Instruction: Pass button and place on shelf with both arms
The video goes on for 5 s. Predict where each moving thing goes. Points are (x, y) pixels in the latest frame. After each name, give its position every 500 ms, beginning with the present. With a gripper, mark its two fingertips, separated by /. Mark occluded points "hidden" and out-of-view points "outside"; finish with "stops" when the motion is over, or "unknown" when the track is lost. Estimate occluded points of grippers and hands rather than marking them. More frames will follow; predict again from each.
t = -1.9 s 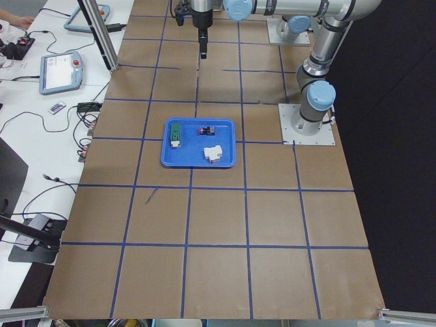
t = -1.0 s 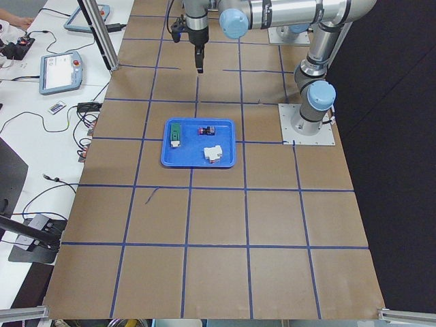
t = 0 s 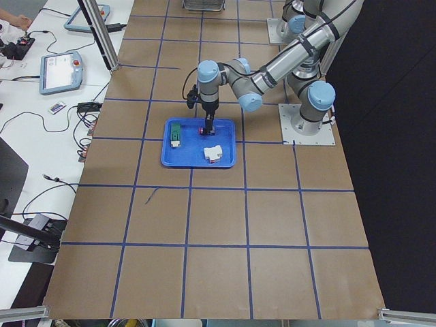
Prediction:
red and black push button: (206, 131) (206, 131) (206, 131) (206, 131) (205, 120) (204, 110) (202, 99) hidden hidden hidden hidden
robot's left gripper: (210, 130)/(213, 116) (209, 135)/(212, 120) (210, 139)/(212, 124) (212, 139)/(214, 126) (214, 136)/(216, 128) (213, 131)/(214, 124) (211, 97)/(211, 89) (214, 49)/(212, 41) (224, 19)/(222, 10) (222, 10)/(222, 2) outside

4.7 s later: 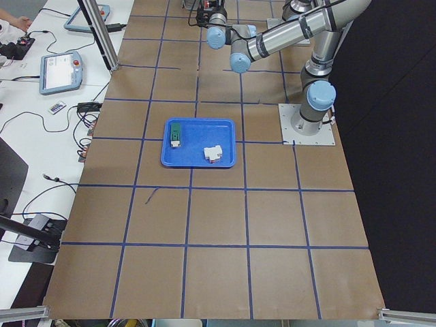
robot's left gripper: (222, 5)/outside outside outside outside outside outside outside outside (218, 3)/outside (213, 4)/outside (198, 25)/(194, 6)
robot's right gripper: outside outside outside outside outside outside/(201, 6) outside/(204, 8) (203, 2)/(204, 7) (203, 1)/(204, 6) outside/(201, 3) outside

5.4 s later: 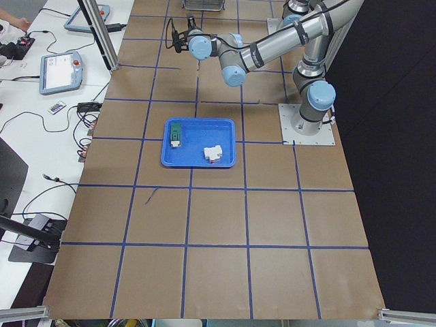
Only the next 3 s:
robot's left gripper: (195, 52)/(191, 32) (200, 73)/(195, 56) (203, 55)/(200, 42) (207, 53)/(205, 40) (201, 53)/(200, 39) stops

